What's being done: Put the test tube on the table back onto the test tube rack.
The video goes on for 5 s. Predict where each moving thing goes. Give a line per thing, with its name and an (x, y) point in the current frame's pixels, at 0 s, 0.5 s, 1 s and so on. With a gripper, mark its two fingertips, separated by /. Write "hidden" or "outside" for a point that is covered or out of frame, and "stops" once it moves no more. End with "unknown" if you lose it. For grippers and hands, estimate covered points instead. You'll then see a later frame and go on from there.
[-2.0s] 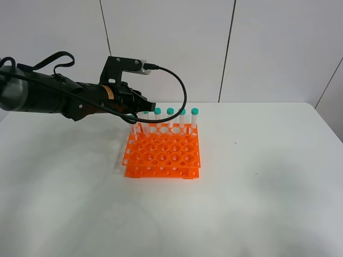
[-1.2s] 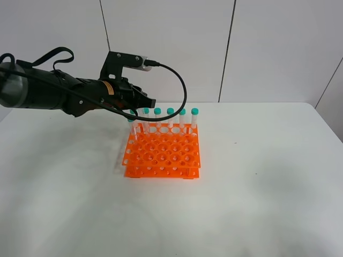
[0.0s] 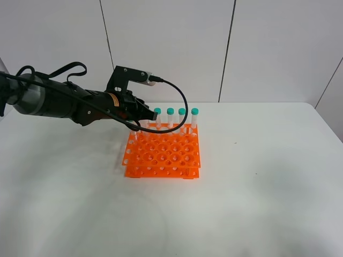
black gripper: (155, 117)/(153, 113) (155, 119)/(153, 115) (156, 121)/(153, 117) (157, 123)/(154, 119) (158, 120)/(155, 116) (158, 118)/(155, 115) (158, 118)/(155, 115) (159, 120)/(156, 117) (159, 120)/(156, 117) (159, 122)/(156, 119) (159, 125)/(156, 121)

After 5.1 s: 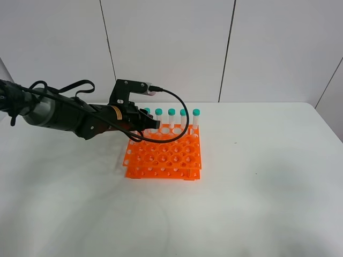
black gripper: (159, 125)/(156, 122) (158, 119)/(153, 111) (129, 104)/(122, 97) (75, 97)/(65, 88) (51, 155)/(50, 138) outside outside outside outside outside outside

